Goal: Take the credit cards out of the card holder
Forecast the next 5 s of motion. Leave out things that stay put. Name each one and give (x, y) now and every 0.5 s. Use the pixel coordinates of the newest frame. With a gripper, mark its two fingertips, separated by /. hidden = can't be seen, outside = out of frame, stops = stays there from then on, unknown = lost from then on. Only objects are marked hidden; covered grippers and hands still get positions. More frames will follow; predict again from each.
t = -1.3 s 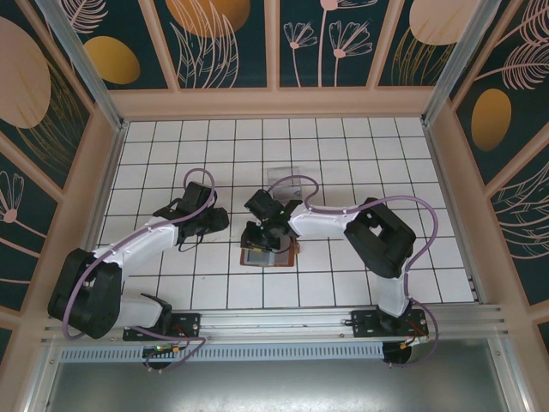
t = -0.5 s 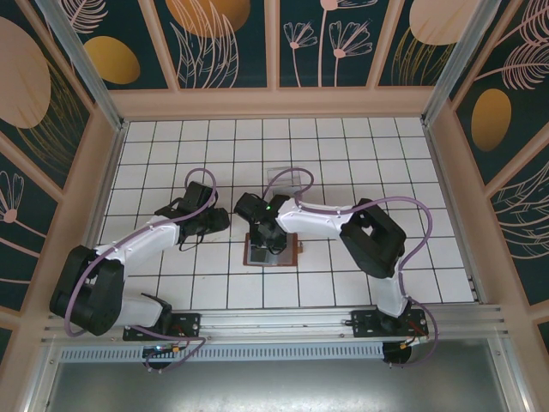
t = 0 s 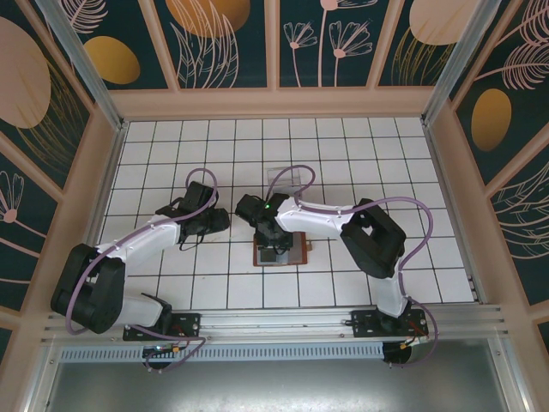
left gripper: (228, 224)/(227, 217) (237, 228)/(236, 221) (245, 232)/(245, 225) (253, 236)/(253, 230) (256, 242)/(256, 236) (260, 248)/(260, 242) stops
right gripper: (280, 253)/(284, 247) (289, 253)/(292, 247) (297, 253)/(300, 246) (301, 251)/(303, 245) (286, 247)/(289, 240) (272, 242)/(274, 235) (270, 243)/(272, 236) (271, 245)/(273, 238) (274, 245)/(276, 239) (276, 243)/(278, 237) (278, 244)/(280, 237)

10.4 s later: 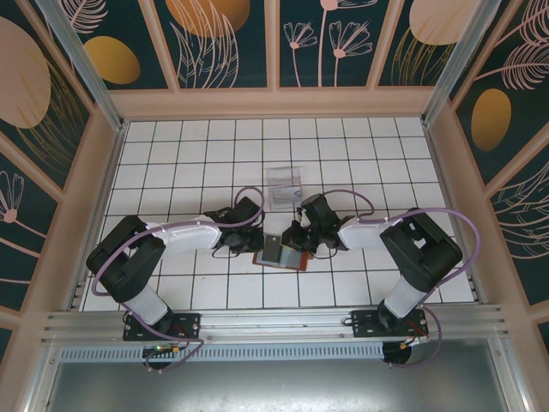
black credit card: (272, 249) (275, 249) (278, 249) (278, 250) (278, 250) (280, 250) (285, 244) (291, 229) (297, 215) (302, 203) (305, 196)
left gripper: (262, 247)/(262, 241) (262, 247)/(262, 241) (262, 248)/(262, 242) (267, 248)/(267, 242) (271, 249)/(271, 243) (269, 249)/(269, 243) (268, 248)/(268, 242) (266, 247)/(266, 241) (264, 246)/(264, 240) (260, 244)/(260, 237) (252, 239)/(251, 232)
right gripper: (280, 244)/(281, 239) (285, 244)/(286, 240) (288, 244)/(289, 241) (288, 245)/(289, 241) (287, 245)/(288, 241) (289, 245)/(290, 241) (292, 240)/(293, 237) (296, 229)/(297, 226) (299, 217)/(301, 214) (302, 207)/(305, 205) (305, 197)/(308, 197)

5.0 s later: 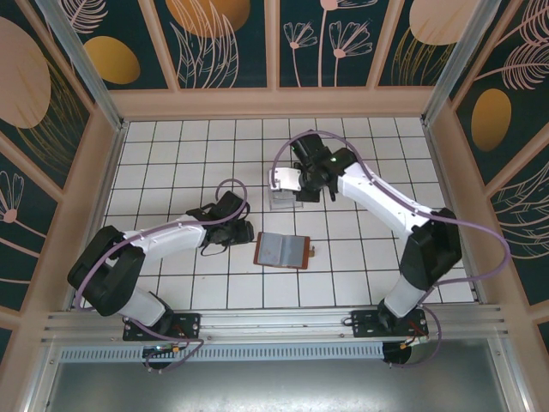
black credit card: (305, 196) (296, 189) (287, 182) (286, 182) (284, 183) (282, 183) (287, 180) stops
right gripper: (305, 197)/(308, 197) (296, 189)/(299, 189) (287, 181)/(290, 181) (285, 181)/(289, 181) (283, 181)/(286, 181) (280, 181)/(284, 181) (284, 178)/(287, 178) (285, 178)/(290, 179) (284, 177)/(292, 178) (281, 174)/(294, 176) (281, 173)/(294, 175)

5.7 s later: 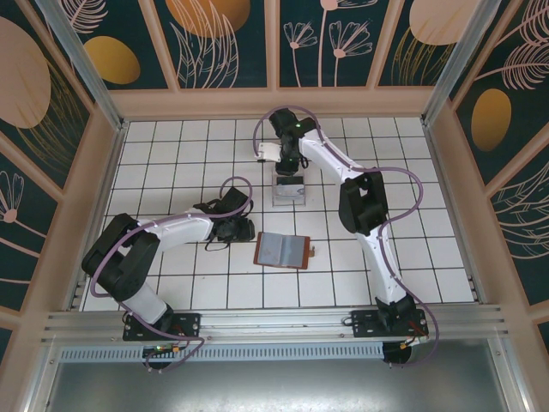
left gripper: (253, 237)/(252, 230) (256, 233)/(256, 227) (265, 239)/(265, 232) (267, 242)/(267, 235) (266, 244)/(266, 237) (257, 242)/(257, 235) (248, 241)/(247, 234) (244, 241)/(243, 234) (246, 244)/(245, 237) (249, 247)/(249, 240) (253, 250)/(252, 243)
right gripper: (280, 172)/(293, 173) (280, 171)/(290, 175) (283, 187)/(281, 177) (285, 202)/(282, 189) (284, 223)/(283, 212) (274, 240)/(274, 230) (265, 248)/(265, 238) (262, 251)/(262, 242) stops

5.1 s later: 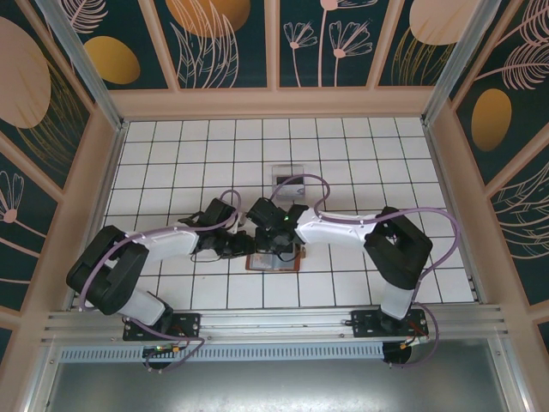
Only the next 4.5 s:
brown card holder: (274, 255) (277, 255) (281, 256) (285, 256) (289, 256) (293, 257) (294, 255) (284, 253) (277, 252) (274, 251)
left gripper: (254, 251)/(253, 244) (260, 249)/(260, 243) (266, 248)/(266, 241) (277, 250)/(277, 243) (288, 252)/(289, 245) (299, 254)/(301, 247) (304, 253)/(305, 246) (292, 254)/(294, 247) (276, 247)/(276, 240) (265, 242)/(265, 235)
right gripper: (259, 251)/(260, 245) (265, 252)/(266, 245) (271, 252)/(272, 245) (283, 249)/(284, 242) (297, 246)/(297, 238) (311, 242)/(311, 233) (312, 241)/(311, 233) (302, 240)/(300, 232) (293, 238)/(292, 230) (287, 237)/(287, 229)

